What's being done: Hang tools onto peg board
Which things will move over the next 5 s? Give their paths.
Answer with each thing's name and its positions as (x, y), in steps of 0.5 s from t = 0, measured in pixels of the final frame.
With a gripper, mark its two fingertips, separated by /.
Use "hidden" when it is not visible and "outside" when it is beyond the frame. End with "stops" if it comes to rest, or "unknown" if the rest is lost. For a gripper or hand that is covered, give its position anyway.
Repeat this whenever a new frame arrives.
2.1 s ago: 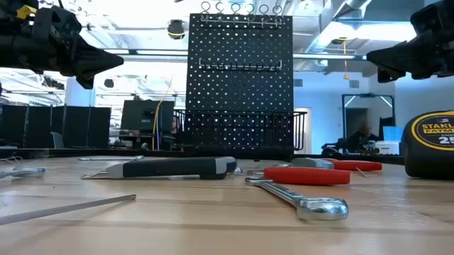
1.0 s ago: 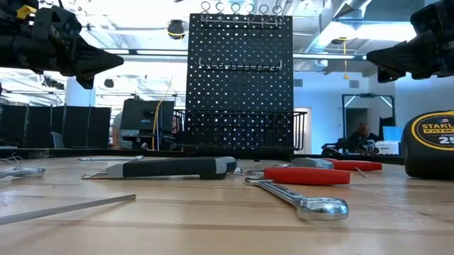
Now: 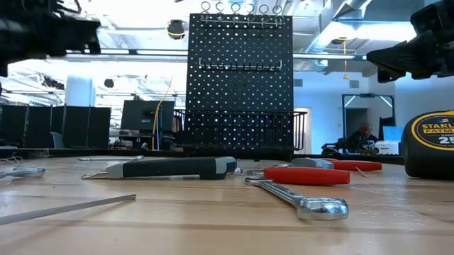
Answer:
robot's left gripper: (100, 31)/(100, 31) outside (142, 30)/(142, 30) (187, 29)/(188, 25) outside (202, 8)/(203, 17) (202, 17)/(202, 20) (206, 17)/(206, 18) (209, 12)/(209, 12) (210, 6)/(210, 6) outside

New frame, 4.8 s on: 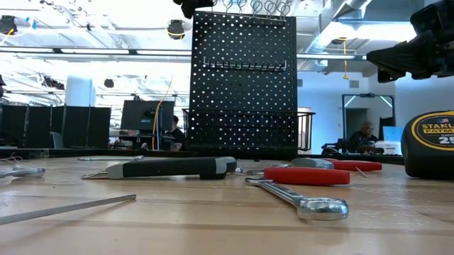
black pegboard with basket: (244, 86) (244, 86) (245, 86) (245, 86) (245, 86) (245, 86) (245, 86) (248, 86) (251, 86) (255, 85) (255, 86)
metal multi-ring tool holder: (248, 11) (248, 10) (253, 26) (257, 41) (258, 45) (258, 45) (258, 45) (259, 43) (261, 41) (266, 40) (267, 41)
robot's left gripper: outside/(213, 2) outside/(209, 4) outside/(211, 2) (209, 0)/(211, 5) (214, 19)/(214, 23) (232, 40)/(233, 46) (233, 50)/(234, 57) (230, 51)/(231, 55) (234, 45)/(234, 46) (238, 42)/(238, 42) (238, 46)/(238, 47)

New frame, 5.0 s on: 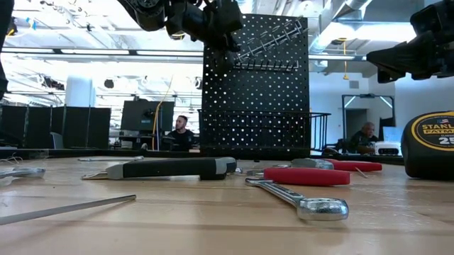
metal multi-ring tool holder: (267, 41) (266, 36) (265, 30) (264, 20) (262, 11) (260, 9) (259, 9) (257, 9) (255, 8) (252, 8) (249, 5)
robot's left gripper: (238, 46)/(238, 47) (240, 43)/(240, 43) (242, 39)/(242, 40) (230, 7)/(230, 7) outside (224, 0)/(224, 0) (221, 1)/(221, 2) outside (217, 2)/(217, 3) stops

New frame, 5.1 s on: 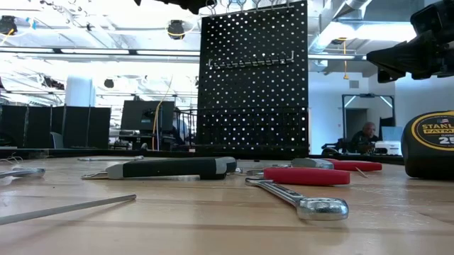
robot's left gripper: (214, 1)/(214, 1) outside outside outside (213, 1)/(214, 1) (215, 3)/(215, 3) (217, 1)/(217, 1) (217, 9)/(218, 9) outside outside (213, 3)/(213, 4)

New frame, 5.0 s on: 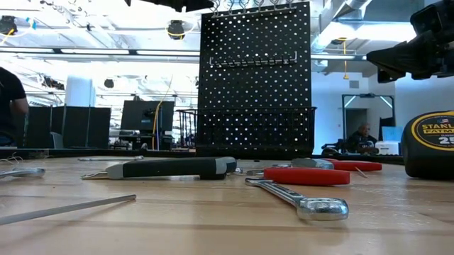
robot's left gripper: (213, 3)/(213, 4) (213, 4)/(213, 5) outside (201, 19)/(200, 18) (202, 29)/(202, 29) (201, 16)/(201, 18) outside/(199, 1) (197, 0)/(198, 3) (198, 6)/(199, 8) (201, 2)/(201, 6) (210, 10)/(211, 14)
robot's right gripper: (367, 63)/(365, 64) (367, 63)/(365, 64) (367, 64)/(365, 64) (367, 45)/(365, 46) outside outside outside outside outside outside (288, 0)/outside

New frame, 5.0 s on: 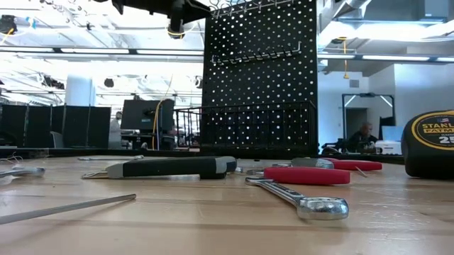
robot's left gripper: (210, 10)/(211, 14) (211, 10)/(212, 13) (212, 1)/(213, 4) outside outside outside outside outside outside (208, 8)/(208, 9) (202, 30)/(202, 30)
robot's right gripper: (288, 0)/outside (280, 9)/(281, 5) outside outside outside outside outside outside outside outside (294, 33)/(295, 31)

